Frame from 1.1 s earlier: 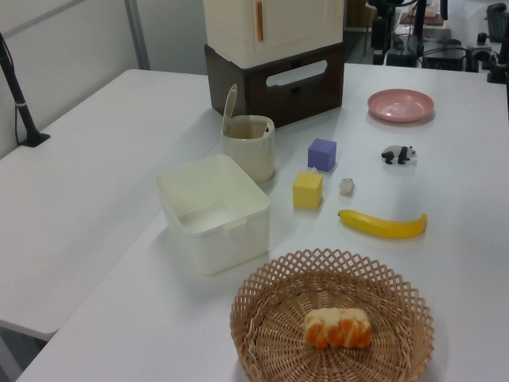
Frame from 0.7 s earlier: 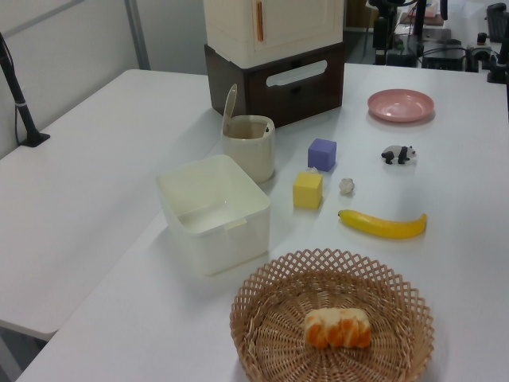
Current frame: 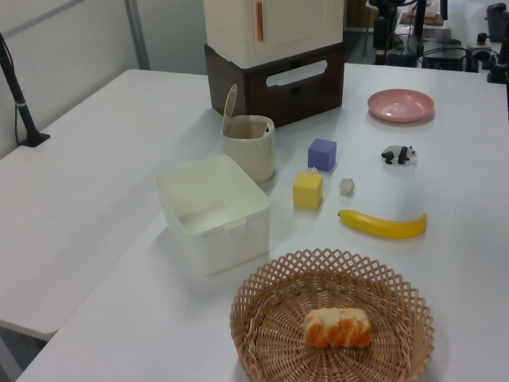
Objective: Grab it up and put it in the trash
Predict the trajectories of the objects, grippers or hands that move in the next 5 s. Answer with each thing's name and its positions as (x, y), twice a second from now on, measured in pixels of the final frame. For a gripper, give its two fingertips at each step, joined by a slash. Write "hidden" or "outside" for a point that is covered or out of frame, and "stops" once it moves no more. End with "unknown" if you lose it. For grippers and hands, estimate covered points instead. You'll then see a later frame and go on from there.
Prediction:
crumpled white paper ball: (347, 186) (347, 186) (347, 186) (347, 186) (347, 186) (347, 186) (347, 186) (347, 186) (346, 180) (326, 150) (290, 125)
gripper: (388, 50)/(380, 65) (387, 50)/(380, 65) (388, 51)/(382, 66) (387, 53)/(381, 68) (376, 75)/(369, 89) (364, 115)/(356, 130) (352, 156)/(346, 174) (347, 174)/(342, 190) (345, 184)/(344, 190) (326, 154)/(324, 159) (292, 118)/(289, 123)

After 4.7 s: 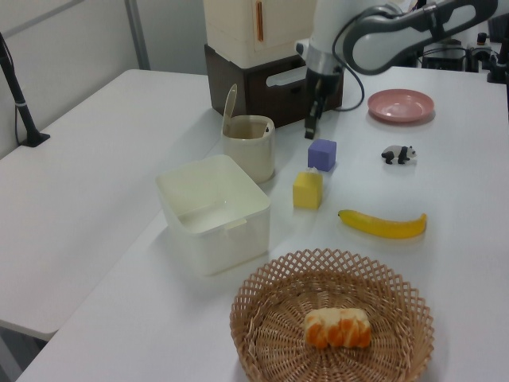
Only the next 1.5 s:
crumpled white paper ball: (312, 131) (274, 121) hidden hidden
gripper: (312, 134)/(310, 139) (272, 115)/(269, 120) (260, 110)/(252, 123) (262, 101)/(252, 119)

